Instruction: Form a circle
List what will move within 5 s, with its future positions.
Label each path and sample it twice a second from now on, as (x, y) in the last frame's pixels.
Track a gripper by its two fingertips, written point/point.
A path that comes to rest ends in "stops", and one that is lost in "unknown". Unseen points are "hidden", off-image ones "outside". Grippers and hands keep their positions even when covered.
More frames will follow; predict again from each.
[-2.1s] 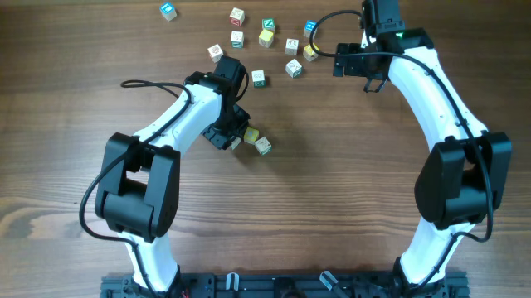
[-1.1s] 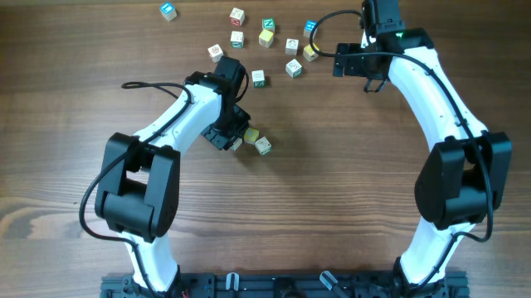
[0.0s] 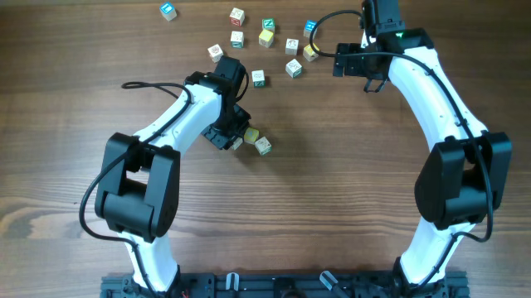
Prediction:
robot's left gripper: (230, 144)/(239, 135) (232, 145)/(242, 135) (229, 147)/(244, 133) (213, 139)/(225, 126) (136, 141)/(152, 122) (130, 149)/(155, 120) stops
robot's right gripper: (340, 65)/(379, 68) (340, 65)/(379, 68) (340, 65)/(379, 68) (340, 65)/(379, 68) (335, 61)/(374, 65) (279, 118)/(285, 117) (254, 153)/(274, 140) (260, 147)/(269, 142) (262, 149)/(270, 144) (259, 154)/(273, 145) (258, 151)/(276, 139)

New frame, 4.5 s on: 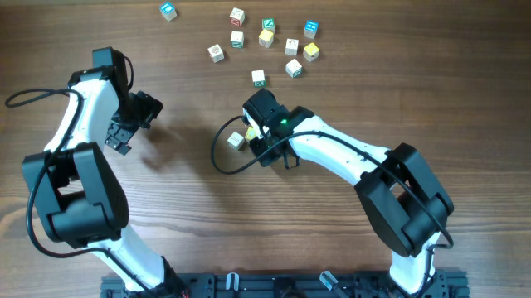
robot's left gripper: (130, 148)/(154, 119) (130, 148)/(154, 119) (130, 148)/(154, 118) (130, 148)/(154, 118) (130, 148)/(154, 118) (130, 148)/(154, 118) (143, 134)/(147, 128) (143, 134)/(149, 127) (143, 134)/(148, 127) (143, 133)/(148, 127) (140, 138)/(152, 123)
robot's right gripper: (259, 154)/(273, 145) (258, 151)/(276, 139) (260, 157)/(277, 146) (262, 153)/(272, 147) (261, 152)/(271, 146) (250, 144)/(269, 131) (274, 104)/(279, 102) (314, 93)/(314, 93) (313, 96)/(313, 96) (297, 28)/(314, 26) (287, 53)/(303, 48)

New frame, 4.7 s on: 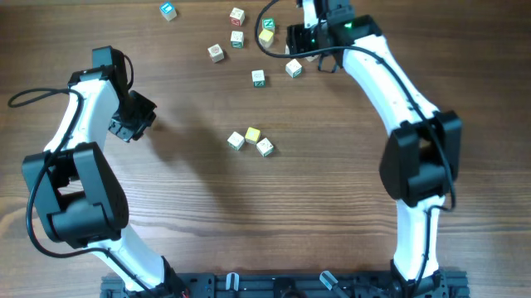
white block with green letter: (294, 68) hidden hidden hidden hidden hidden hidden hidden (239, 160) (228, 177) hidden
robot's right gripper: (287, 43)/(310, 37) (285, 60)/(302, 54) (287, 71)/(301, 66) (279, 78)/(292, 73) (280, 66)/(300, 64) (286, 62)/(305, 59) (290, 62)/(299, 60) (286, 81)/(296, 79) (218, 170)/(228, 165) (226, 173)/(237, 171) (232, 164)/(243, 163)

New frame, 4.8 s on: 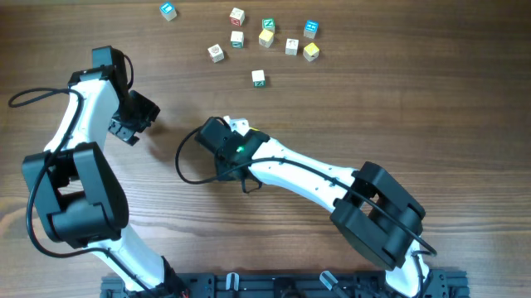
robot's right gripper: (231, 166)/(241, 165) (232, 161)/(245, 160) (227, 165)/(251, 163) (210, 183)/(248, 184) (219, 178)/(248, 172) (229, 174)/(243, 171) (230, 174)/(244, 172) (228, 175)/(246, 173) (233, 168)/(245, 168) (235, 160)/(248, 161) (234, 161)/(248, 163)

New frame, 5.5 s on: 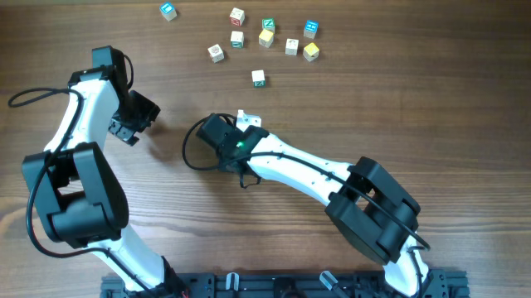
robot's right gripper: (234, 159)/(249, 160) (235, 158)/(248, 160) (237, 158)/(247, 159) (236, 158)/(252, 159) (235, 156)/(248, 158) (226, 150)/(247, 149) (281, 107)/(286, 107) (284, 140)/(287, 140) (285, 145)/(285, 145) (279, 145)/(279, 145) (277, 146)/(277, 146)

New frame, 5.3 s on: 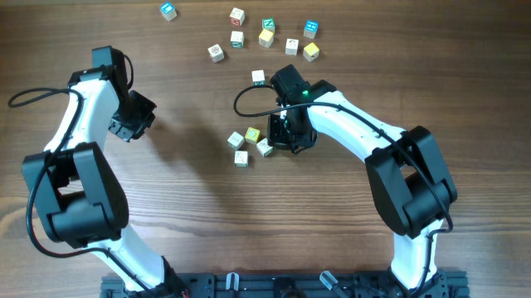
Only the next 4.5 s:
white block with green letter: (258, 79) (258, 79) (258, 79) (258, 79) hidden hidden hidden (285, 108) (276, 142) (258, 177)
robot's right gripper: (276, 147)/(276, 147) (276, 145)/(276, 145) (274, 145)/(274, 145) (264, 36)/(285, 35) (239, 77)/(264, 70) (252, 78)/(268, 73) (258, 75)/(265, 73) (280, 79)/(289, 76) (268, 176)/(276, 173) (252, 175)/(259, 170)

